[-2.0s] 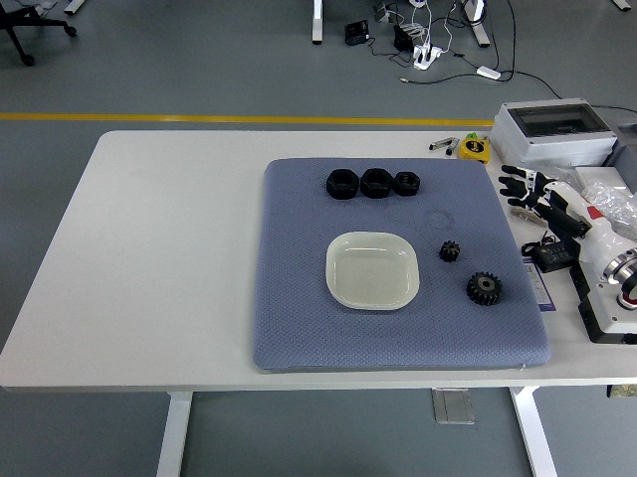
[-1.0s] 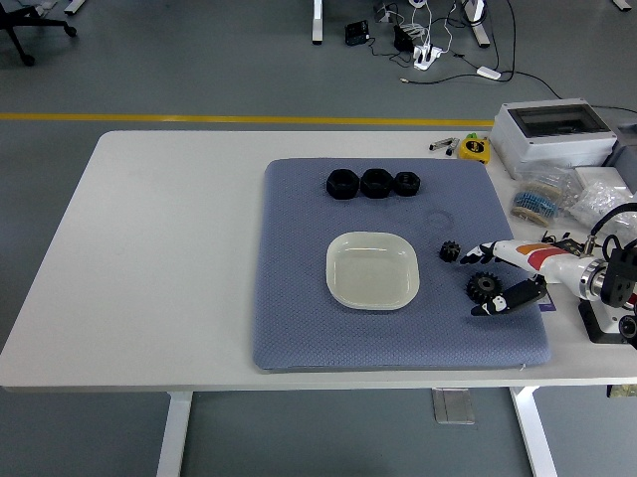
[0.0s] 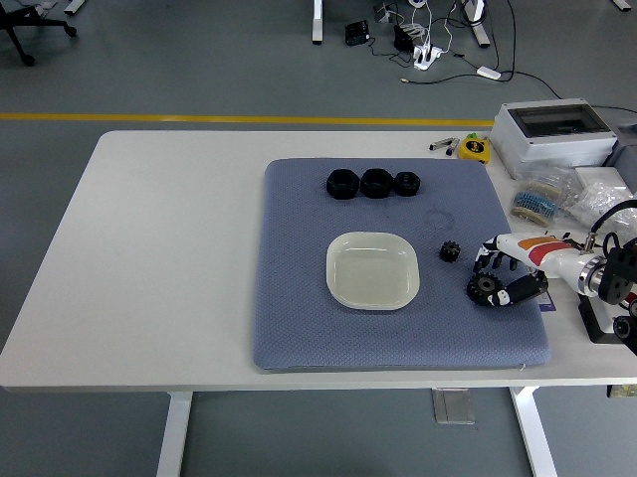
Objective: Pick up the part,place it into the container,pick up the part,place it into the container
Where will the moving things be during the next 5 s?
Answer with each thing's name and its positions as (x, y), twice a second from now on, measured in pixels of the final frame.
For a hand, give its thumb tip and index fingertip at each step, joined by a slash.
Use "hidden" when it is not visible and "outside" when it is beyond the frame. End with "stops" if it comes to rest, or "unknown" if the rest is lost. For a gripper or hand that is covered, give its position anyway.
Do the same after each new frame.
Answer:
large black gear: (484, 288) (485, 288) (485, 287) (482, 285) (465, 276) (426, 263) (372, 255) (383, 266) (377, 273) stops
five-fingered robot hand: (478, 301)/(475, 271) (476, 309)/(472, 275) (478, 306)/(472, 274) (476, 302)/(471, 272) (459, 293)/(454, 263) (421, 282)/(414, 250) (369, 275)/(359, 242) (379, 282)/(370, 253) (360, 276)/(330, 200) (413, 238)/(399, 174) (435, 252)/(430, 202)

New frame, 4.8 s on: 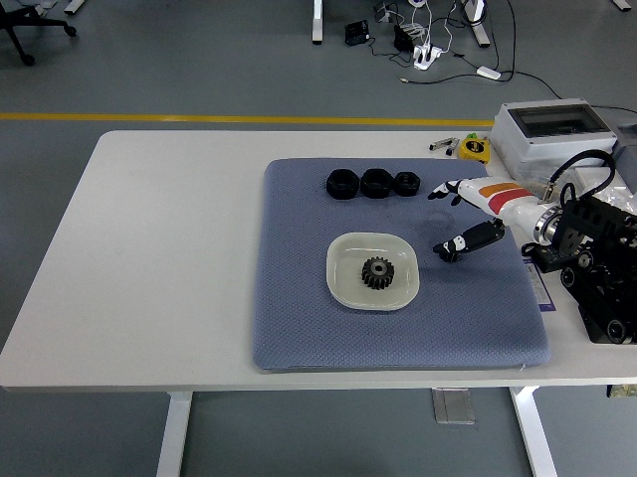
small black gear: (450, 251) (450, 251) (450, 251) (450, 251) (450, 252) (450, 252) (449, 252) (446, 253) (442, 248) (434, 239) (403, 235)
five-fingered robot hand: (433, 248)/(428, 197) (437, 258)/(433, 210) (438, 263)/(438, 226) (439, 268)/(443, 241) (440, 268)/(444, 246) (443, 264)/(448, 244) (443, 263)/(448, 244) (440, 262)/(446, 244) (436, 257)/(443, 240) (427, 250)/(435, 231) (398, 248)/(403, 226)

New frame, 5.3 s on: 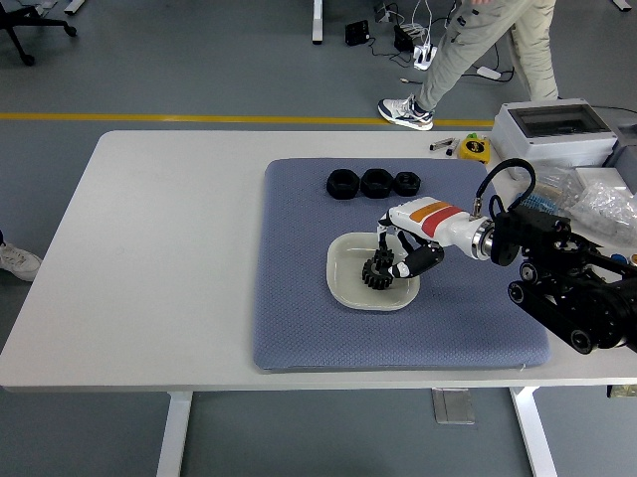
five-fingered robot hand: (379, 271)/(382, 249) (374, 269)/(377, 248) (376, 272)/(380, 251) (374, 273)/(379, 253) (375, 275)/(381, 254) (378, 276)/(380, 254) (379, 280)/(376, 251) (374, 265)/(367, 219) (401, 194)/(391, 147) (514, 133)/(484, 107) (595, 144)/(557, 129)

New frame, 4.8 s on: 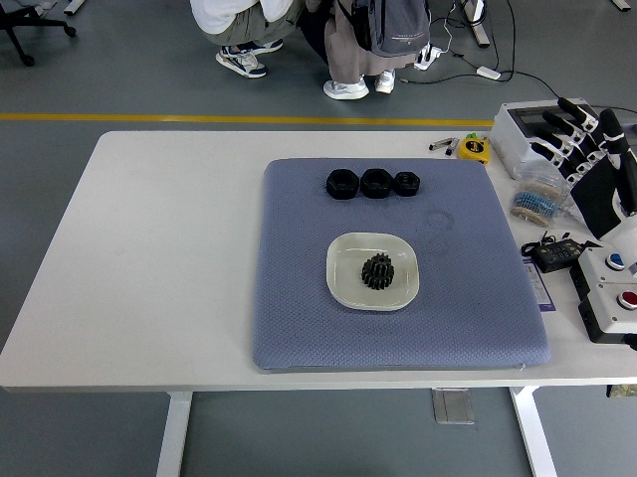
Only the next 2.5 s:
five-fingered robot hand: (606, 111)/(558, 101) (579, 194)/(555, 170) (617, 182)/(598, 160) (608, 184)/(589, 162) stops

